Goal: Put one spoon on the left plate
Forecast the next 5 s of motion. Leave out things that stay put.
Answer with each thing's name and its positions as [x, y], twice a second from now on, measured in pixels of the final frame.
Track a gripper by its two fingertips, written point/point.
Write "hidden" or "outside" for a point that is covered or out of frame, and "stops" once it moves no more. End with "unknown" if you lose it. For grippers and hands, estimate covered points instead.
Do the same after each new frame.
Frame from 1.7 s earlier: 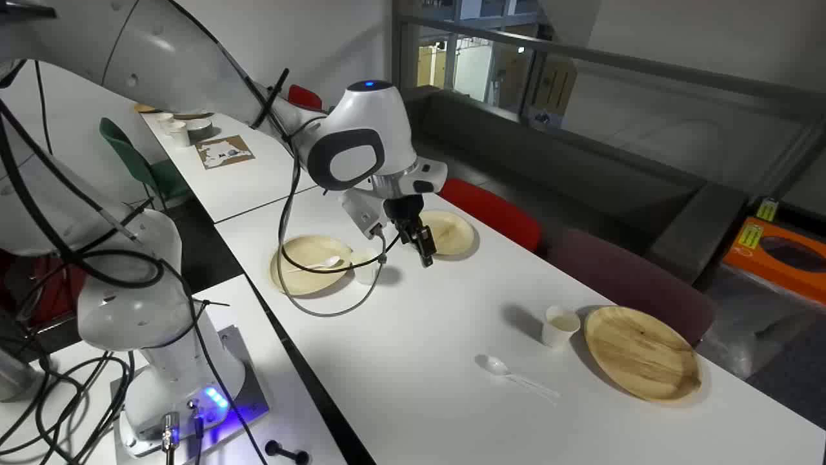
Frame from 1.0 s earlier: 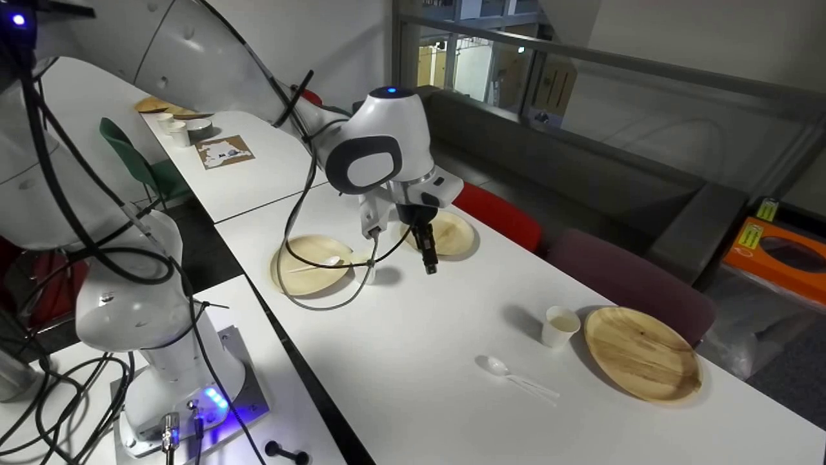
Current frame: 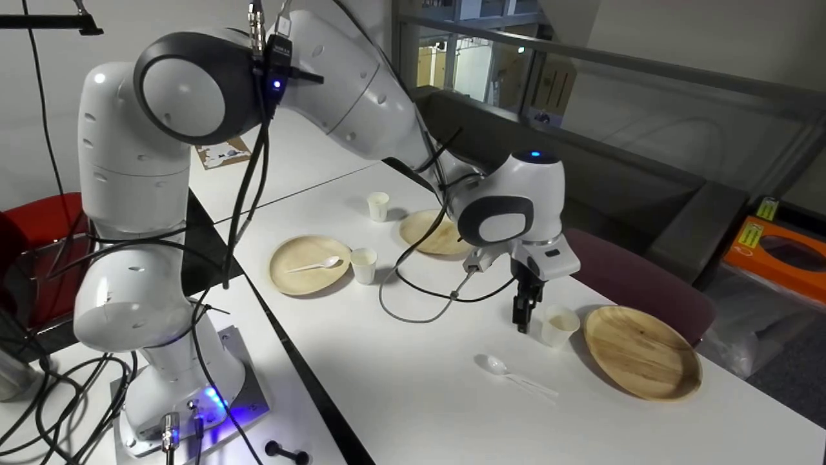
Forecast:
gripper: [525, 332]/[537, 302] [527, 329]/[538, 300] [512, 341]/[523, 315] [508, 353]/[518, 330] [521, 367]/[529, 344] [527, 384]/[533, 359] [525, 385]/[530, 359] [518, 386]/[525, 358] [515, 390]/[521, 367] [518, 382]/[520, 376] [519, 381]/[520, 376]

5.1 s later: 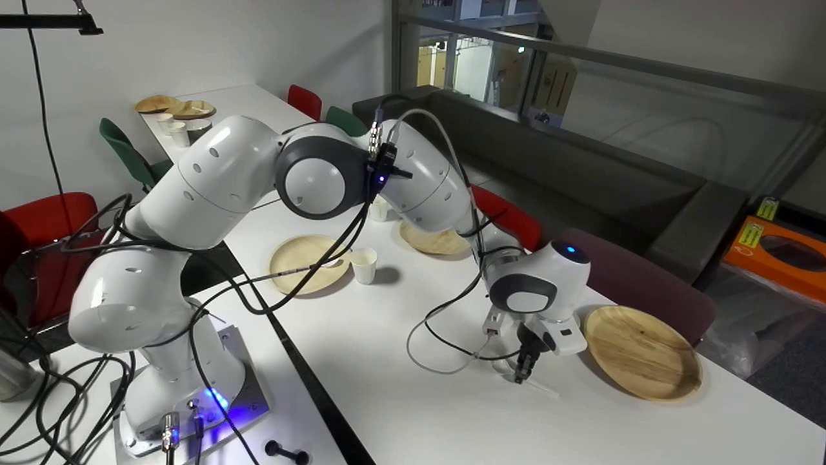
white plastic spoon: [519, 377] [519, 376] [520, 374] [522, 373] [534, 372] [545, 371] [546, 373] [531, 379] [521, 382] stops
white plastic spoon: [519, 378] [519, 378] [520, 377] [522, 376] [533, 375] [543, 374] [543, 376] [526, 381] [516, 385] stops
gripper: [518, 383]/[521, 374] [519, 382]/[521, 371] [520, 377]/[520, 373] [520, 376]/[521, 373] [524, 373]/[524, 370] [534, 371]/[535, 368] [549, 378]/[550, 375] [524, 384]/[524, 381] stops

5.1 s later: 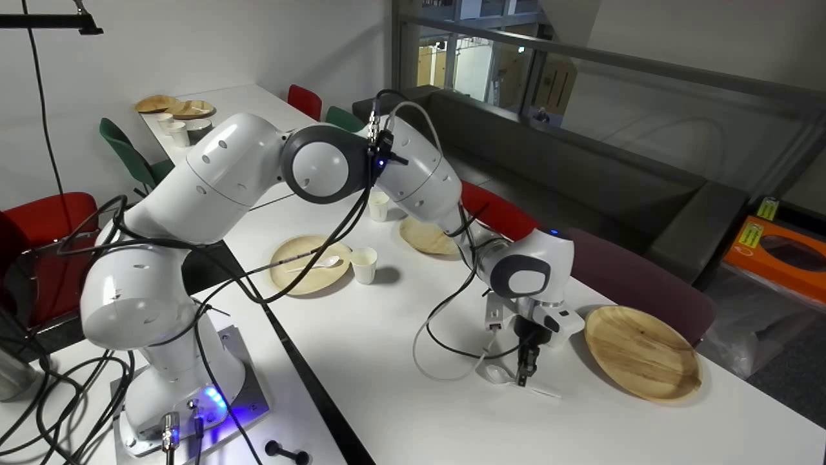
white plastic spoon: [523, 382] [528, 379] [528, 346] [509, 302] [483, 256] [468, 234] [461, 229] [455, 224] stops
gripper: [521, 386]/[521, 384] [528, 382]/[527, 380] [528, 353]/[527, 351] [508, 298]/[507, 296] [481, 251]/[480, 250] [473, 229]/[472, 228] [465, 228]/[464, 227] [456, 223]/[455, 223] stops

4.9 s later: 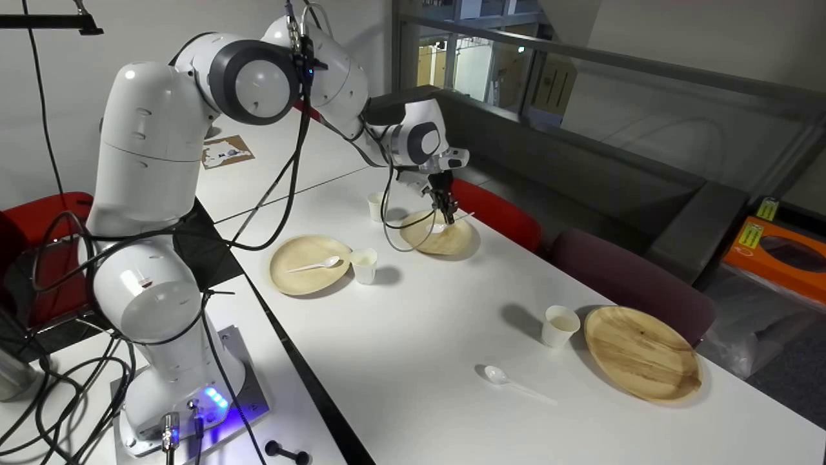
white plastic spoon: [450, 223] [446, 217] [442, 220] [438, 223] [438, 226] [438, 229] [438, 232] [438, 234] [439, 236] stops
gripper: [451, 224]/[450, 223] [447, 217]/[445, 216] [443, 223]/[441, 223] [440, 224]/[438, 223] [440, 226]/[437, 225] [440, 230]/[438, 229] stops

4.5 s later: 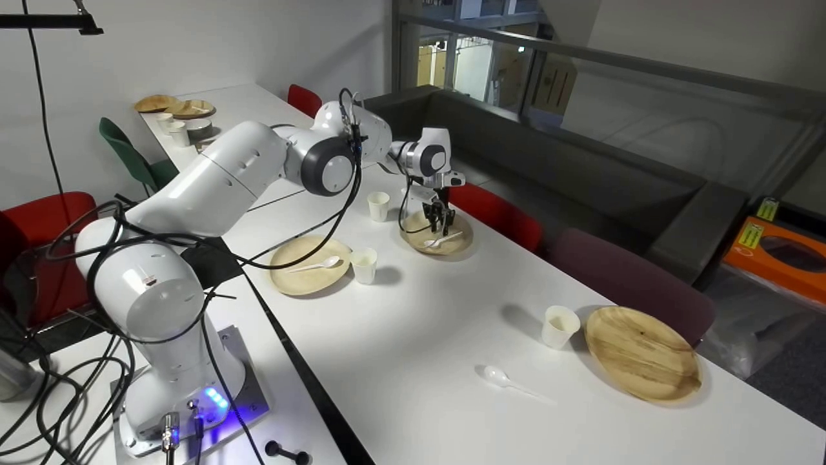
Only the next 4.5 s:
gripper: [445, 236]/[434, 232] [444, 235]/[434, 231] [446, 235]/[436, 231] [448, 239]/[438, 235] [444, 240]/[442, 239] [445, 240]/[441, 238] [441, 237]/[438, 235] [440, 235]/[436, 233] [445, 232]/[435, 227] [458, 190]/[441, 182]

